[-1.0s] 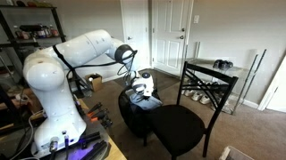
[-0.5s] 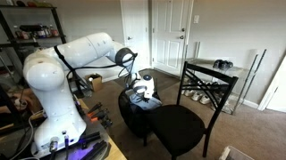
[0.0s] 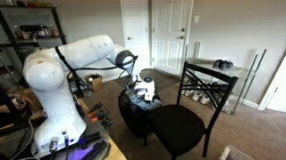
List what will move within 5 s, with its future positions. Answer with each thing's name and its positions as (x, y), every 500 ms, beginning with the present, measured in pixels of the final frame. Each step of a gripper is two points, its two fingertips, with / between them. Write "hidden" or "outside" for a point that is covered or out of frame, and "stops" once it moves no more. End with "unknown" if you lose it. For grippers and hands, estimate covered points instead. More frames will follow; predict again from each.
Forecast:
gripper: (150, 104)/(153, 102) (155, 102)/(155, 102) (155, 101)/(156, 100) (155, 102)/(160, 99) (152, 103)/(158, 98) (149, 104)/(155, 100) (153, 104)/(159, 100) (153, 105)/(158, 102) (154, 104)/(157, 103) (156, 103)/(156, 103) (158, 100)/(158, 100)

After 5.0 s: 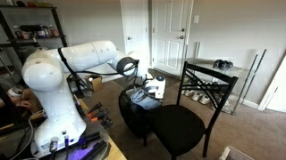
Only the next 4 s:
light blue garment: (145, 100) (146, 98) (143, 94) (139, 94) (135, 95) stops
gripper: (158, 100)/(158, 100) (157, 92)/(157, 92) (149, 84)/(149, 84) (133, 85)/(133, 85) (124, 87)/(124, 87) (125, 88)/(125, 86) (129, 89)/(130, 83) (138, 85)/(140, 78) (147, 86)/(150, 78)

